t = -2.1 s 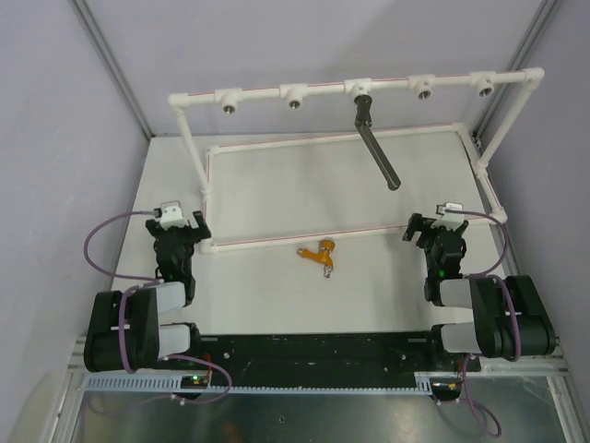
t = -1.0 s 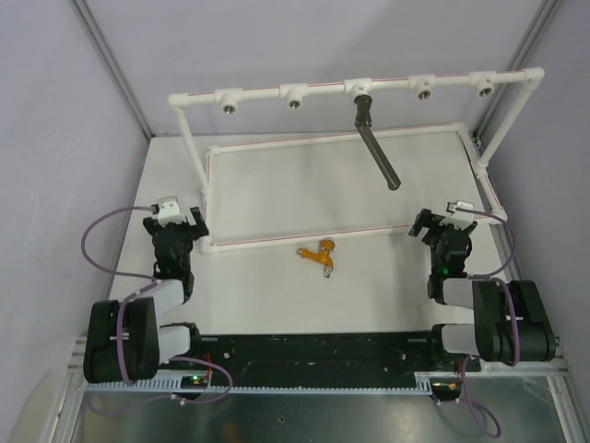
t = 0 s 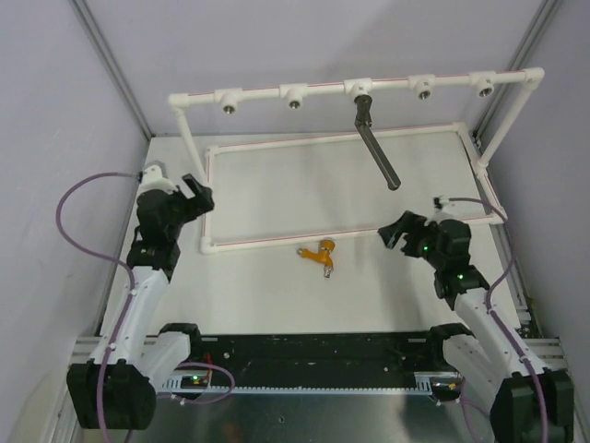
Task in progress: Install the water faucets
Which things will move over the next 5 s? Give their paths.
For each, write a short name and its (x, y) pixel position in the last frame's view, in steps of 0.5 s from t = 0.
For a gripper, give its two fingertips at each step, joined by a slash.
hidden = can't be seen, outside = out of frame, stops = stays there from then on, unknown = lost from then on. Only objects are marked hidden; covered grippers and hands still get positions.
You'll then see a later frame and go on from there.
orange faucet: (319, 256) (319, 256) (319, 256) (319, 256) (320, 256) (307, 237) (302, 218) (302, 213) stops
robot's left gripper: (181, 201)/(210, 190) (200, 215)/(228, 203) (196, 218)/(222, 203) (198, 222)/(223, 207) (198, 224)/(224, 209) (191, 225)/(215, 208) (175, 227)/(199, 207) (171, 231)/(194, 210) (168, 233)/(189, 210) (166, 233)/(186, 211) (160, 241)/(178, 217)
robot's right gripper: (379, 230)/(403, 236) (336, 260)/(360, 261) (317, 247)/(341, 252) (317, 246)/(335, 250) (321, 245)/(333, 248) (306, 231)/(319, 231) (304, 196)/(315, 196) (299, 202)/(318, 201) (276, 215)/(291, 211) (266, 233)/(276, 229) (285, 251)/(291, 248)

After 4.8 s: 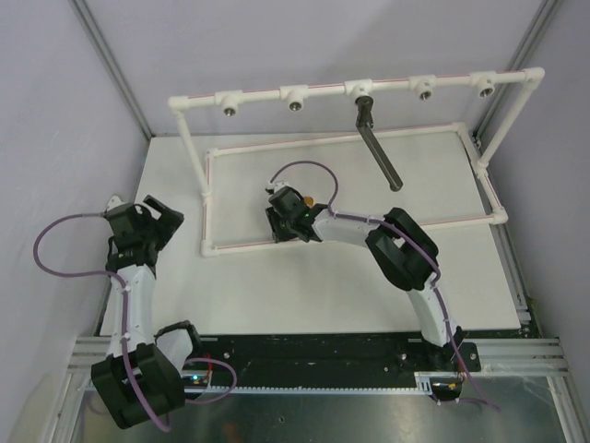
orange faucet: (302, 211) (302, 211) (302, 211) (304, 216) (306, 221) (307, 223) (307, 223) (306, 224) (302, 235) (297, 254) (294, 258)
white pipe frame with dark faucet: (358, 157) (363, 182) (364, 198) (364, 211) (364, 223) stops
robot's left gripper: (161, 239)/(180, 215) (162, 241)/(179, 217) (186, 227)/(203, 209) (220, 237)/(236, 228) (236, 254)/(251, 250) (228, 255)/(248, 246) (217, 229)/(241, 218) (212, 223)/(236, 213) (215, 224)/(238, 215) (222, 232)/(244, 222) (234, 240)/(252, 232)
robot's right gripper: (275, 239)/(284, 235) (294, 278)/(298, 275) (315, 295)/(319, 294) (337, 309)/(341, 307) (347, 312)/(353, 310) (340, 298)/(353, 295) (316, 257)/(334, 253) (309, 233)/(323, 230) (311, 232)/(321, 230) (308, 242)/(314, 241) (307, 274)/(312, 274)

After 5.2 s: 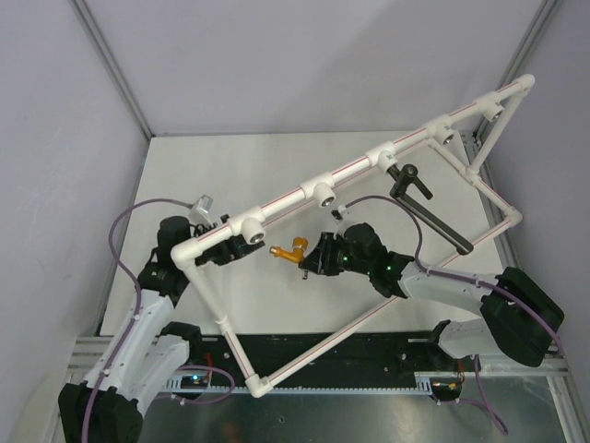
robot's left gripper: (246, 248)/(262, 242) (264, 250)/(278, 244) (270, 249)/(281, 245) (275, 250)/(283, 247) (278, 251)/(284, 248) (278, 252)/(286, 249) (280, 252)/(286, 249) (280, 252)/(289, 247) stops
robot's right gripper: (301, 264)/(306, 264) (299, 261)/(304, 261) (300, 260)/(304, 260) (299, 261)/(303, 261) (299, 260)/(303, 260) (305, 259)/(309, 260) (310, 260)/(315, 260) (309, 259)/(314, 259) (309, 257)/(313, 257) stops

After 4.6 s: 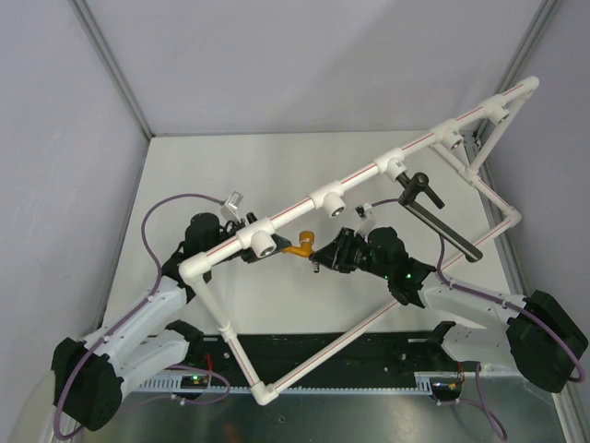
robot's left gripper: (282, 248)/(290, 243) (282, 249)/(290, 245) (285, 250)/(291, 248) (284, 253)/(294, 248) (286, 252)/(292, 249) (285, 252)/(293, 249) (286, 250)/(293, 248) (287, 249)/(292, 247) (288, 241)/(292, 240) (290, 236)/(292, 236) (294, 241)/(297, 240)
robot's right gripper: (311, 256)/(315, 257) (313, 255)/(317, 256) (310, 254)/(314, 255) (312, 256)/(316, 257) (312, 256)/(316, 257) (312, 256)/(316, 257) (312, 256)/(315, 257) (311, 257)/(315, 257) (307, 255)/(317, 255) (310, 245)/(309, 249) (307, 245)/(306, 248)

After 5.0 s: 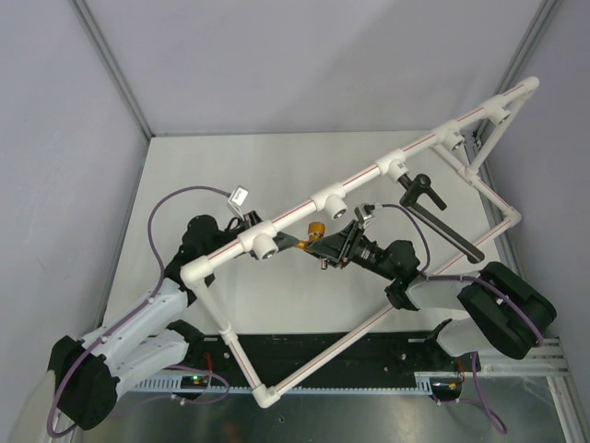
orange faucet: (312, 243) (314, 243) (316, 243) (317, 244) (320, 251) (329, 269) (336, 281) (336, 281) (337, 278) (352, 259) (372, 245)
robot's left gripper: (294, 241)/(297, 241) (297, 242)/(300, 241) (301, 243)/(304, 243) (301, 243)/(304, 243) (297, 243)/(306, 242) (275, 226)/(286, 221) (253, 202)/(269, 197) (233, 184)/(252, 180) (243, 179)/(264, 186) (259, 173)/(281, 194) (275, 188)/(297, 217)
robot's right gripper: (306, 244)/(305, 247) (306, 244)/(305, 247) (305, 245)/(304, 250) (305, 246)/(304, 248) (305, 248)/(304, 250) (309, 271)/(311, 271) (336, 286)/(343, 282) (338, 286)/(344, 281) (331, 281)/(337, 273) (352, 254)/(360, 246) (363, 243)/(372, 235)

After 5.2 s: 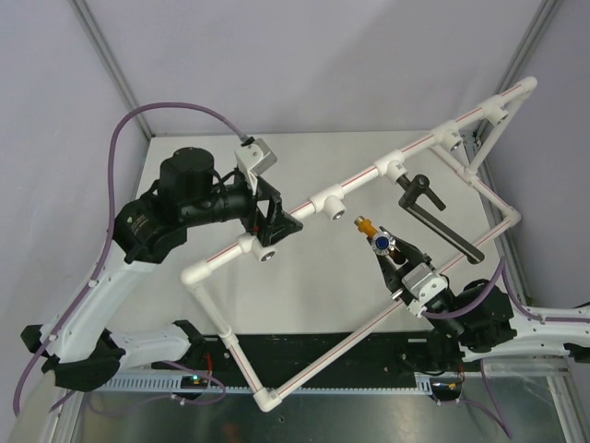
orange faucet: (379, 240) (369, 243) (361, 244) (357, 238) (353, 234) (349, 234) (345, 235) (342, 234) (340, 233) (338, 230) (335, 226)
white pipe frame with dark faucet: (368, 236) (365, 233) (363, 231) (364, 232) (365, 233) (365, 232) (364, 232) (364, 230) (363, 227) (361, 225) (359, 222)
robot's left gripper: (281, 195)/(302, 225) (294, 207)/(301, 218) (294, 205)/(297, 210) (297, 206)/(301, 212) (297, 207)/(302, 213) (297, 206)/(302, 212) (297, 206)/(302, 212) (297, 205)/(301, 211) (298, 203)/(303, 210) (297, 202)/(301, 209) (295, 199)/(300, 205)
robot's right gripper: (365, 238)/(375, 229) (353, 242)/(362, 233) (349, 240)/(358, 231) (347, 233)/(357, 225) (345, 228)/(354, 220) (341, 225)/(350, 217) (339, 225)/(345, 218) (339, 224)/(341, 218) (339, 221)/(340, 215) (336, 220)/(338, 214) (333, 216)/(336, 210)

